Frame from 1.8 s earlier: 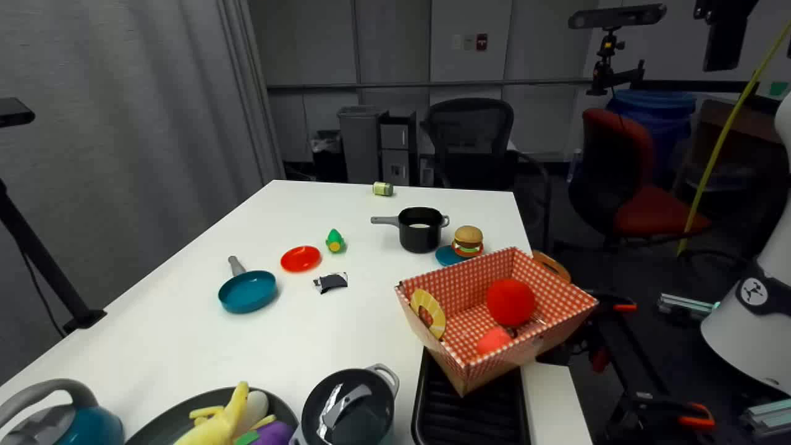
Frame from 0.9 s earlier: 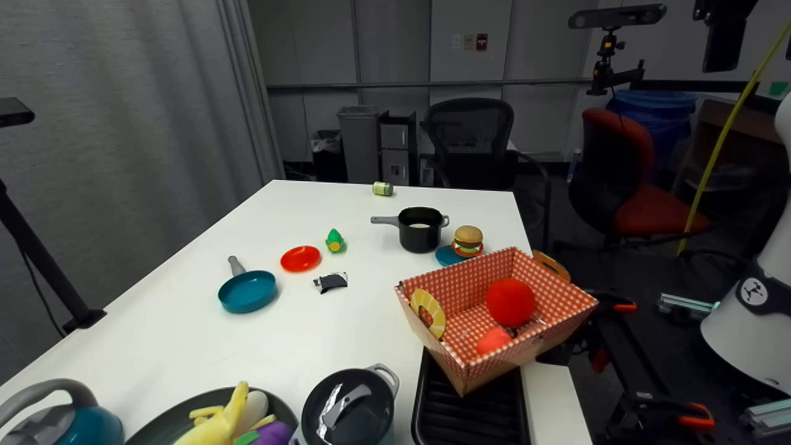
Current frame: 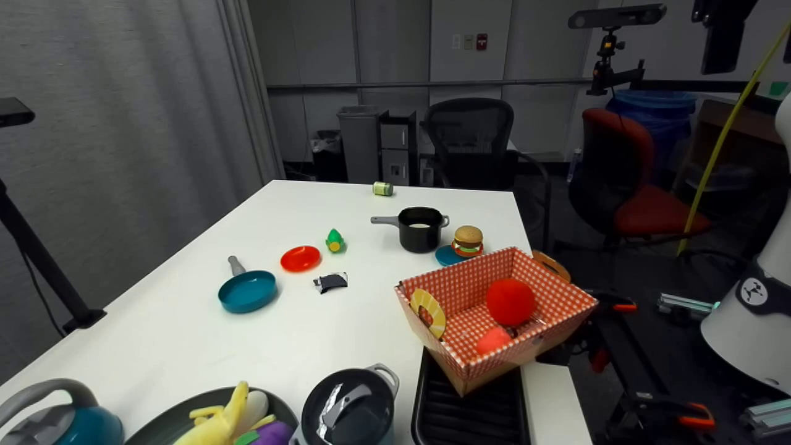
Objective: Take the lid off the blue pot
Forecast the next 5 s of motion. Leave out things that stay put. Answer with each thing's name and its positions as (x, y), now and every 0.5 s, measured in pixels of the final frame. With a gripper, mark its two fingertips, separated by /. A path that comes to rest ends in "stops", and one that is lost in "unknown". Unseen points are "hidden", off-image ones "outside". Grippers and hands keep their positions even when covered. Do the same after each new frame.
gripper: (713, 70)/outside (706, 75)/(776, 67) (658, 101)/(692, 115) (602, 146)/(618, 178) (554, 184)/(566, 223) (506, 219)/(520, 261) (477, 253)/(498, 304) (434, 247)/(459, 299) (401, 273)/(427, 326) (373, 288)/(395, 340) (379, 295)/(400, 345)

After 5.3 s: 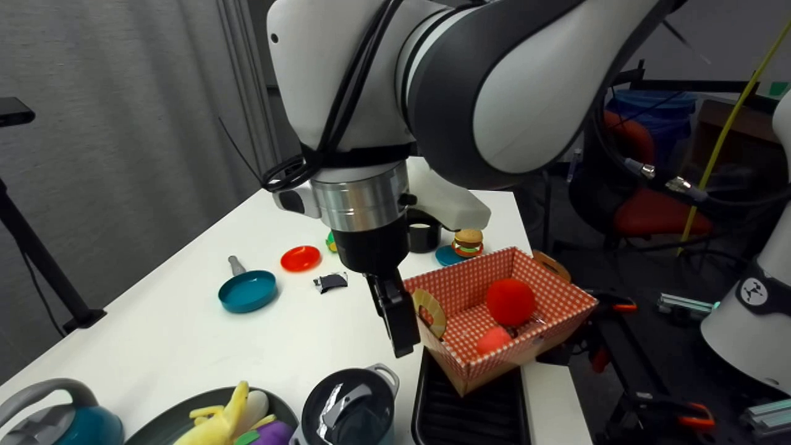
glass pot lid with grey handle: (347, 407) (347, 407) (347, 407) (347, 407) (346, 407) (344, 407) (344, 408) (338, 416) (325, 433) (320, 441) (331, 430)
gripper: (380, 299)/(402, 350) (383, 325)/(409, 374) (349, 356)/(379, 408) (329, 370)/(359, 420) (324, 374)/(351, 423) (322, 379)/(348, 424) (321, 380)/(341, 418) (320, 381)/(341, 419) (303, 391)/(322, 438) (294, 380)/(316, 444) (310, 375)/(335, 443)

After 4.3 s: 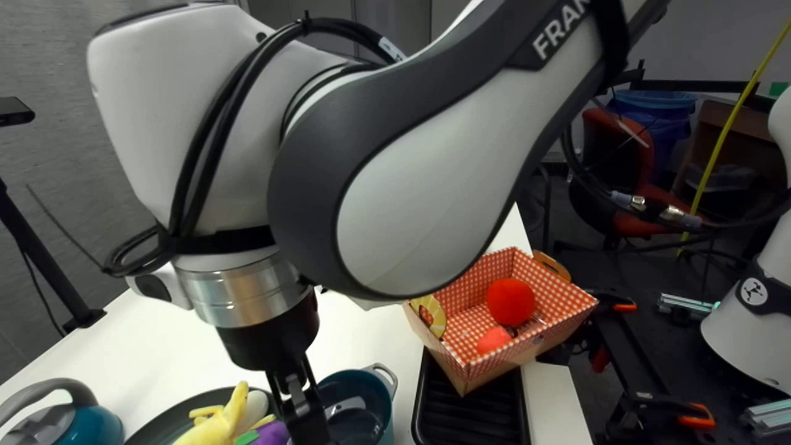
glass pot lid with grey handle: (316, 444) (327, 433) (338, 422) (326, 405) (310, 388) (301, 372) (318, 357) (335, 342) (346, 333) stops
gripper: (295, 389)/(314, 443) (303, 374)/(327, 443) (326, 381)/(345, 436) (337, 398)/(342, 415) (325, 387)/(327, 396) (296, 350)/(296, 358) (292, 279)/(292, 286) (324, 263)/(323, 269) (337, 259)/(334, 284) (344, 253)/(339, 292) (351, 259)/(346, 300)

